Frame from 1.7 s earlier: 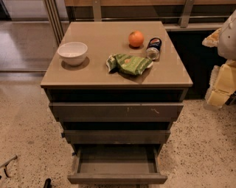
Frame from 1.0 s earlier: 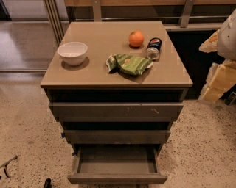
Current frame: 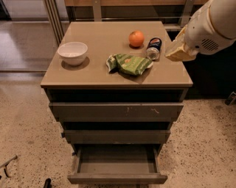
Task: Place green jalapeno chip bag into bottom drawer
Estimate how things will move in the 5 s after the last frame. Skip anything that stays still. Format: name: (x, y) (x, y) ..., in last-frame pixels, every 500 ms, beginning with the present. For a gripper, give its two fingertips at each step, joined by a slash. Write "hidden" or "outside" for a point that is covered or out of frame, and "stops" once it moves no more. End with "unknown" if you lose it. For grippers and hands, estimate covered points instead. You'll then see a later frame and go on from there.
robot gripper: (166, 56)/(168, 52) (157, 57)/(159, 51) (147, 58)/(150, 51) (140, 62)/(144, 49) (136, 72)/(143, 47) (132, 82)/(142, 44) (130, 82)/(140, 49) (131, 81)/(140, 56) (133, 80)/(139, 61) (134, 76)/(137, 66) (135, 74)/(136, 69)

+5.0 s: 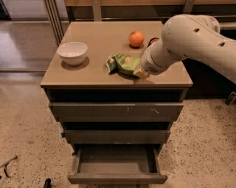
green jalapeno chip bag: (129, 65) (128, 67) (128, 71) (128, 78) (128, 84) (130, 105) (134, 142) (134, 149) (135, 150) (134, 153) (135, 154)
robot gripper: (135, 74)/(136, 69) (136, 75)/(137, 70) (137, 80)/(138, 74) (138, 86)/(139, 80) (140, 93)/(141, 87) (140, 116)/(141, 111) (138, 140)/(139, 135) (139, 141)/(140, 136) (138, 144)/(139, 140) (137, 148)/(138, 144) (138, 149)/(139, 145)

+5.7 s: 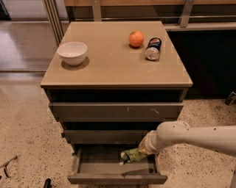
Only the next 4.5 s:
green jalapeno chip bag: (135, 155) (133, 159) (132, 161) (129, 164) (123, 167) (121, 167) (120, 167) (120, 167) (119, 169) (119, 171)
robot gripper: (139, 151)/(140, 147) (137, 155)/(137, 151) (135, 157)/(136, 153) (134, 161)/(135, 157) (130, 164)/(131, 161) (129, 164)/(129, 161) (128, 164)/(129, 161) (128, 165)/(129, 161) (130, 172)/(131, 154) (131, 179)/(133, 148)

